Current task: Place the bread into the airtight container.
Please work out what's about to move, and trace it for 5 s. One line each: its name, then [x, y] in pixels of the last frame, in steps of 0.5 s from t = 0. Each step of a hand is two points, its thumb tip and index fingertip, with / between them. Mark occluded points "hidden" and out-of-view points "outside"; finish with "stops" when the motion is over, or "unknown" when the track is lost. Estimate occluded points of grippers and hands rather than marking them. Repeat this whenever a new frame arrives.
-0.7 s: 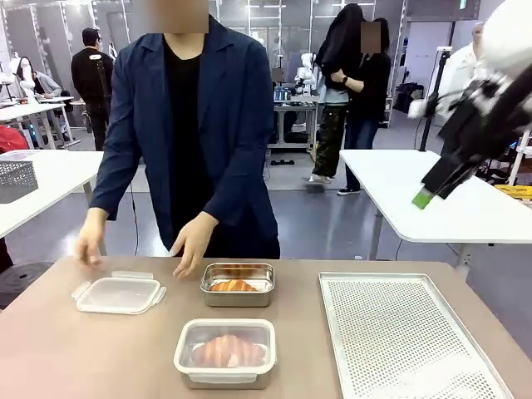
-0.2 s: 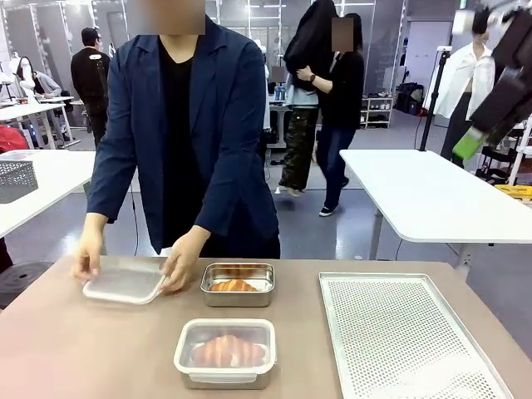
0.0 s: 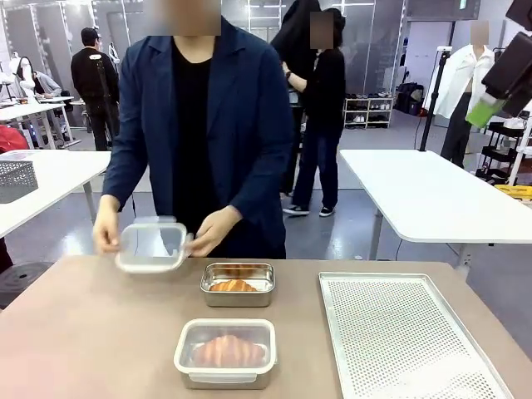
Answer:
clear plastic lid: [151, 246] [206, 260] [239, 273] stops
human hand on the left: [116, 244]/[110, 250] [170, 261]/[161, 265] [203, 272]/[192, 277] [203, 273]/[191, 278] [203, 273]/[190, 278] [216, 273]/[207, 287] [234, 272]/[228, 298] [224, 265]/[233, 289] [210, 274]/[214, 293] [212, 263]/[210, 275] [211, 252]/[205, 259]
human hand on the right: [194, 238]/[186, 247] [245, 255]/[245, 261] [276, 272]/[283, 278] [275, 276]/[280, 287] [272, 271]/[277, 288] [253, 274]/[263, 292] [230, 278]/[247, 297] [249, 275]/[260, 296] [277, 271]/[284, 293] [296, 252]/[299, 266] [304, 245]/[308, 251]

